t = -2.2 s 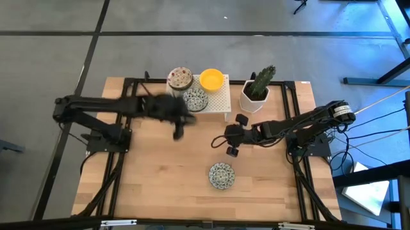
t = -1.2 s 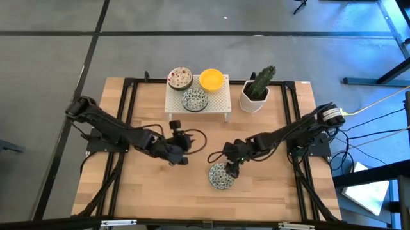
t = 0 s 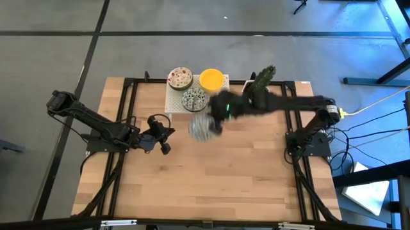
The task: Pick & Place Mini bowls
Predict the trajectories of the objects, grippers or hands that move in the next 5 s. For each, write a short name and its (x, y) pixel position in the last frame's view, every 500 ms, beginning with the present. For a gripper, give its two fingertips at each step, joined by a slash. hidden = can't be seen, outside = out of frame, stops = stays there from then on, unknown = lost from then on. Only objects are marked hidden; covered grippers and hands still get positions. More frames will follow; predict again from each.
green and white patterned mini bowl: (202, 127) (195, 93) (194, 97) stops
robot's left gripper: (175, 130)/(175, 131) (175, 130)/(175, 131) (175, 131)/(175, 132) (174, 131)/(175, 132) (172, 131)/(172, 132) (168, 130)/(169, 130) (187, 120)/(187, 121) (171, 105)/(171, 105) (165, 108)/(165, 108) (166, 104)/(166, 104) (160, 107)/(160, 107)
robot's right gripper: (207, 116)/(207, 116) (204, 83)/(204, 83) (200, 88)/(201, 87) (199, 86)/(202, 83) (205, 87)/(209, 80) (209, 123)/(210, 117) (223, 126)/(223, 125) (246, 119)/(246, 119) (257, 124)/(257, 124) (267, 127)/(267, 127) (266, 127)/(266, 127)

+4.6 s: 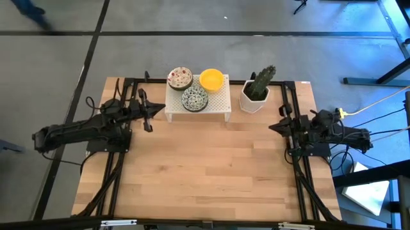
robot's left gripper: (166, 105)/(166, 105) (160, 107)/(160, 107) (161, 111)/(161, 111) (161, 114)/(161, 114) (162, 117)/(162, 117) stops
robot's right gripper: (267, 127)/(267, 127) (265, 126)/(265, 126) (263, 125)/(263, 125) (261, 132)/(261, 132) (260, 133)/(260, 133) (259, 130)/(259, 130) (256, 129)/(256, 129) stops

